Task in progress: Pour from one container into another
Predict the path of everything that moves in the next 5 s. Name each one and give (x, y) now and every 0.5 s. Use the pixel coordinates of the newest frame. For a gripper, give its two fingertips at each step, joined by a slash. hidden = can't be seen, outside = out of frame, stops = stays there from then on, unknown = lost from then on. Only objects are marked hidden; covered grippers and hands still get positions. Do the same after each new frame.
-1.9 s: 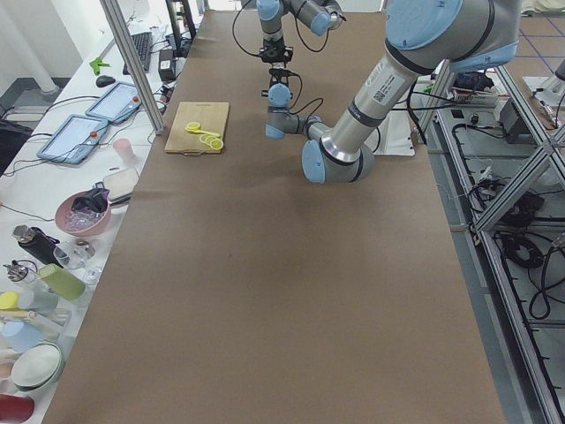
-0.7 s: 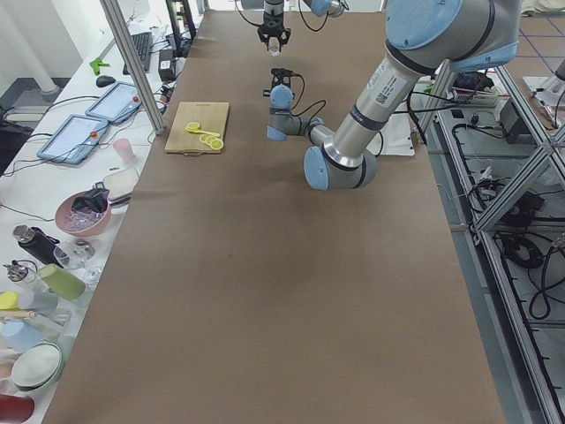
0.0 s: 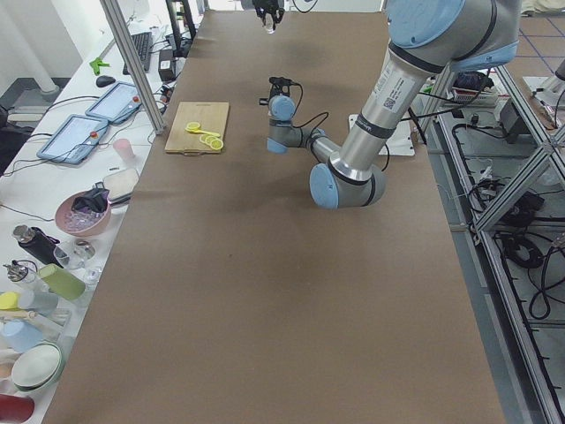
small clear glass cup: (269, 26) (269, 26) (268, 25) (268, 27) (268, 32) (268, 37) (268, 43) (268, 49) stops
steel jigger: hidden hidden (262, 132) (261, 142) (259, 160) (257, 178) (256, 187) (256, 195) (257, 204) (256, 208) (256, 210)
robot's left gripper: (271, 102)/(276, 103) (263, 111)/(268, 111) (257, 125)/(262, 124) (257, 147)/(260, 145) (254, 165)/(256, 162) (252, 182)/(254, 178) (252, 193)/(253, 189) (252, 202)/(253, 198) (253, 210)/(254, 206) (253, 214)/(253, 209) (252, 215)/(252, 211)
robot's right gripper: (274, 31)/(266, 29) (277, 28)/(269, 24) (274, 27)/(267, 23) (269, 32)/(263, 27) (272, 35)/(266, 32) (271, 43)/(265, 39) (271, 50)/(265, 46) (270, 54)/(263, 50) stops

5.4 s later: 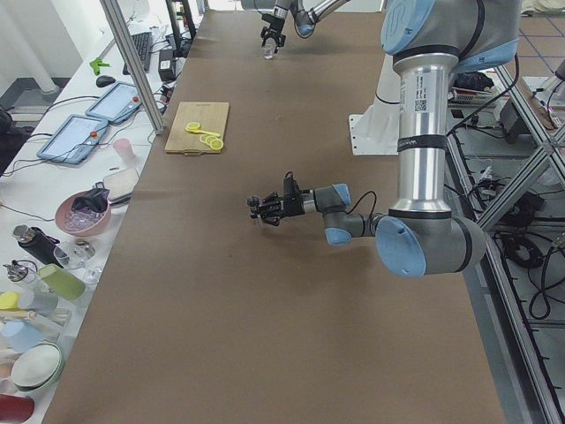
robot's left gripper: (251, 216)/(251, 211) (250, 218)/(251, 214) (251, 220)/(251, 216) (251, 220)/(251, 215) (251, 219)/(251, 215) (251, 222)/(252, 212) (254, 225)/(255, 207) (254, 219)/(256, 201) (257, 215)/(259, 196) (256, 200)/(261, 181) (250, 187)/(258, 170)
robot's right gripper: (275, 55)/(264, 50) (278, 54)/(267, 50) (283, 48)/(273, 43) (288, 41)/(280, 38) (290, 34)/(286, 29) (293, 23)/(292, 16) (297, 9)/(300, 1) stops

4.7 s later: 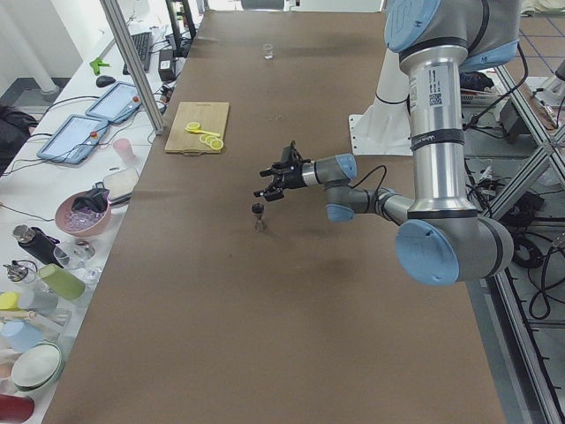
robot's left gripper: (254, 193)/(260, 175) (248, 185)/(258, 168) (235, 181)/(249, 166) (230, 182)/(245, 166) (219, 187)/(236, 173) (214, 190)/(231, 176) (221, 207)/(236, 187) (253, 268)/(261, 241) (282, 310)/(289, 277) (290, 319)/(296, 286) (290, 319)/(296, 286)

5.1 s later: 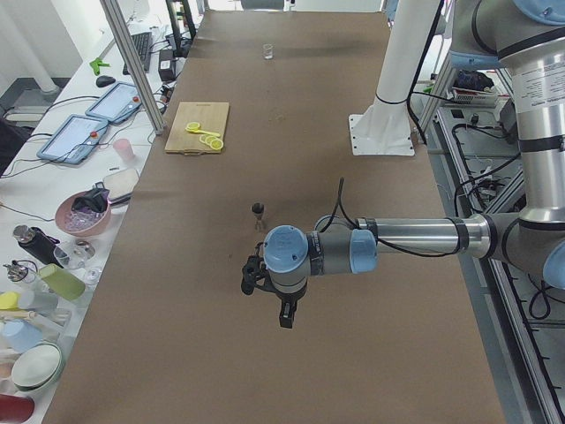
robot's left gripper: (290, 319)/(296, 286) (289, 317)/(293, 284) (280, 311)/(283, 278) stops

